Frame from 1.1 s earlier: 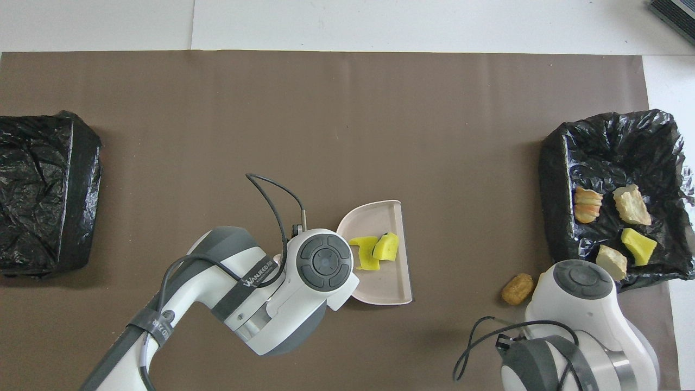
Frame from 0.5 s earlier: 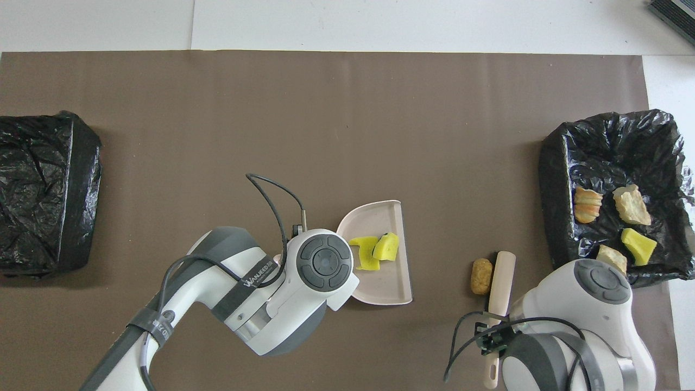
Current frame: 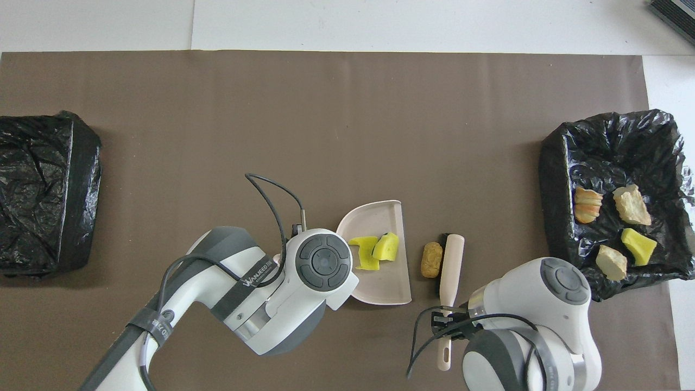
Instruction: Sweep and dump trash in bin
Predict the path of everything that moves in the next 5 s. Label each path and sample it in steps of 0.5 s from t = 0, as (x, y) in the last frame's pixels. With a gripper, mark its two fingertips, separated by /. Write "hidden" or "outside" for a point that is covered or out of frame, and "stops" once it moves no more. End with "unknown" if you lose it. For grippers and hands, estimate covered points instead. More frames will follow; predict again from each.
beige dustpan: (363, 254) (357, 247) (332, 223) (274, 195) (137, 178) (24, 201) hidden hidden hidden (25, 206) (139, 157)
beige hand brush: (450, 302) (402, 292) (419, 307) (410, 309) (364, 325) stops
brown bread nugget: (431, 260) (385, 248) (361, 225) (309, 199) (191, 180) hidden hidden (50, 205) stops
yellow-green sponge piece: (387, 247) (370, 238) (346, 217) (291, 189) (167, 171) hidden hidden (3, 205) (11, 204) (11, 204) hidden
notched yellow sponge piece: (366, 253) (351, 243) (325, 223) (270, 196) (147, 179) hidden hidden hidden hidden hidden hidden
robot's left gripper: (297, 265)/(296, 251) (295, 261)/(294, 247) (268, 237)/(267, 223) (205, 207)/(204, 192) (39, 201)/(36, 184) outside outside outside outside outside (63, 222)/(48, 210)
robot's right gripper: (445, 335)/(434, 333) (392, 327)/(381, 324) (421, 342)/(408, 339) (415, 347)/(402, 346) (365, 367)/(353, 367) (369, 370)/(355, 369) (385, 356)/(343, 355) (421, 305)/(373, 300) (541, 225)/(488, 216) (612, 213)/(550, 201) outside/(657, 210)

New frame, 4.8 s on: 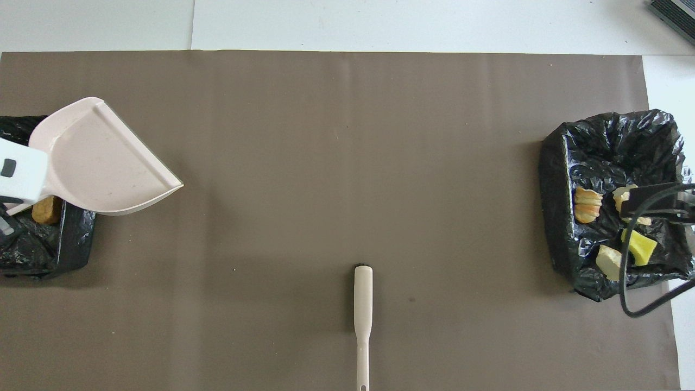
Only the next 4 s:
beige dustpan: (96, 160) (218, 152) (301, 150) (341, 151) (352, 152) stops
robot's left gripper: outside (182, 218)/(166, 211) (297, 206)/(282, 204) (355, 209)/(341, 209) (371, 201)/(350, 202) (358, 180)/(315, 183) (224, 158)/(168, 157) (44, 177)/outside outside
robot's right gripper: outside/(626, 208) outside/(670, 215) outside/(658, 215) outside/(653, 215) outside/(657, 216) stops

